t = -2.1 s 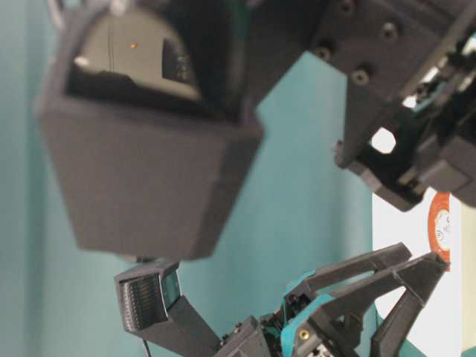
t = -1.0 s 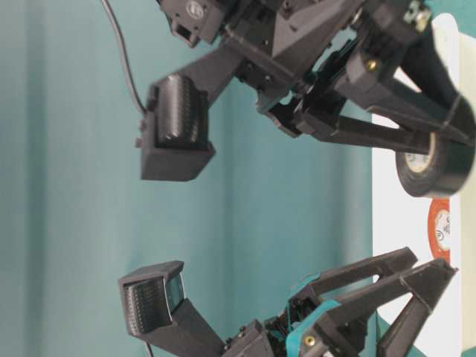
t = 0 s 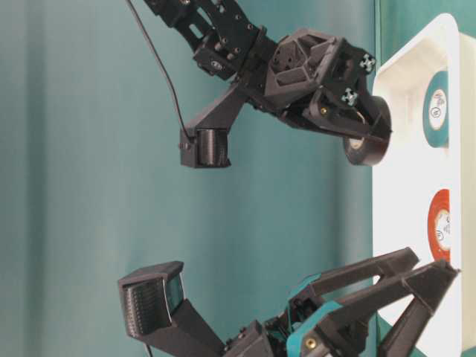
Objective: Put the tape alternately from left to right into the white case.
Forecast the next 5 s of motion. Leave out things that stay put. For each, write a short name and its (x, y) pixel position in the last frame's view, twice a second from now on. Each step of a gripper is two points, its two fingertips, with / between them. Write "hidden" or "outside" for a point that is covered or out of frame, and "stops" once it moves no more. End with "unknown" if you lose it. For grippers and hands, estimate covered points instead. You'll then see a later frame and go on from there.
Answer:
black tape roll: (367, 131) (363, 123) (362, 121) (414, 124) stops
left gripper: (458, 271)/(417, 258) (458, 271)/(417, 258) (458, 271)/(417, 258) (458, 271)/(417, 258) (458, 271)/(417, 258) (458, 271)/(417, 258) (458, 271)/(417, 258) (468, 318)/(445, 301) (475, 356)/(469, 339) (475, 356)/(475, 352) outside
right gripper: (390, 138)/(365, 136) (382, 129)/(360, 127) (381, 127)/(359, 125) (391, 128)/(360, 123) (403, 121)/(367, 123) (423, 100)/(377, 119) (457, 81)/(402, 112) (459, 79)/(404, 111) stops

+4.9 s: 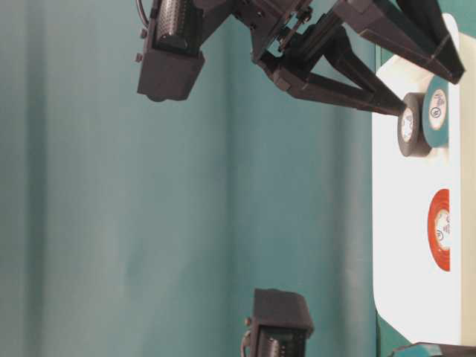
white tape roll: hidden hidden hidden hidden (469, 351) (446, 337) (416, 314) (409, 303) (409, 298) (433, 290) (442, 288)
left gripper: outside outside outside outside outside (467, 344)/(425, 335) (446, 320)/(409, 314) (436, 302)/(403, 299) (436, 297)/(404, 295) (442, 297)/(406, 291) (445, 298)/(408, 290)

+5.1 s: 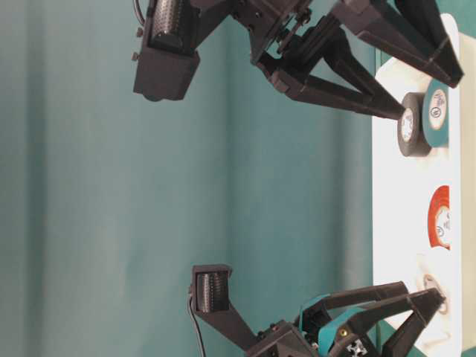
left gripper: (445, 298)/(408, 290) (454, 302)/(412, 287) (469, 326)/(435, 298) (475, 351)/(460, 315) (475, 354)/(467, 321) (475, 356)/(475, 326) (475, 356)/(475, 327) (475, 356)/(475, 327) (475, 356)/(475, 328) stops
right gripper: (460, 81)/(403, 114) (460, 81)/(403, 114) (460, 81)/(403, 114) (462, 79)/(406, 112) (469, 73)/(413, 109) (475, 67)/(420, 105) (475, 34)/(458, 77) outside outside outside outside

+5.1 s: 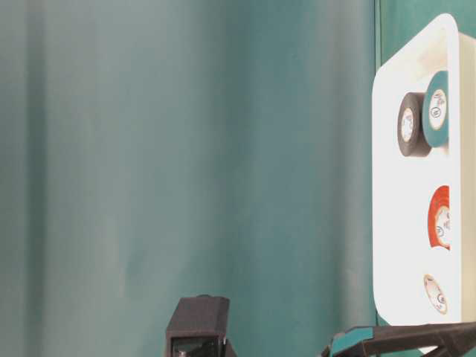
yellow tape roll: hidden hidden hidden hidden (472, 129) (424, 177) (382, 194) (370, 195) (381, 198) (416, 199) (419, 195)
right gripper: outside outside outside (475, 33)/(475, 48) (474, 127)/(434, 146) (411, 183)/(380, 186) (373, 196)/(350, 193) (363, 196)/(344, 191) (369, 196)/(345, 190) (388, 188)/(355, 181) (394, 176)/(359, 172)

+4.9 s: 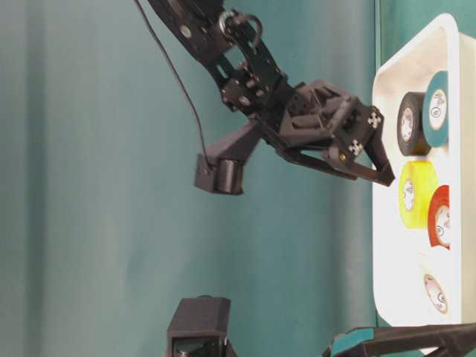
right gripper: (391, 181)/(357, 176) (406, 157)/(365, 161) (458, 126)/(401, 149) (475, 112)/(421, 140) (475, 112)/(422, 140) (475, 112)/(422, 141) (475, 115)/(420, 143) stops

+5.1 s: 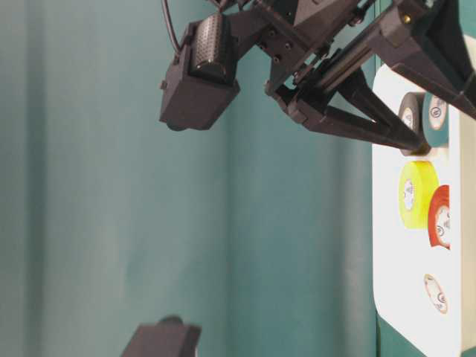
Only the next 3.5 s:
blue tape roll: hidden hidden (419, 293) (398, 285) (383, 279) (394, 273) (411, 267) (420, 264)
left gripper: outside outside (411, 293)/(397, 289) (392, 287)/(380, 283) (379, 282)/(368, 278) (381, 275)/(370, 272) (386, 268)/(374, 265) (389, 263)/(376, 262)

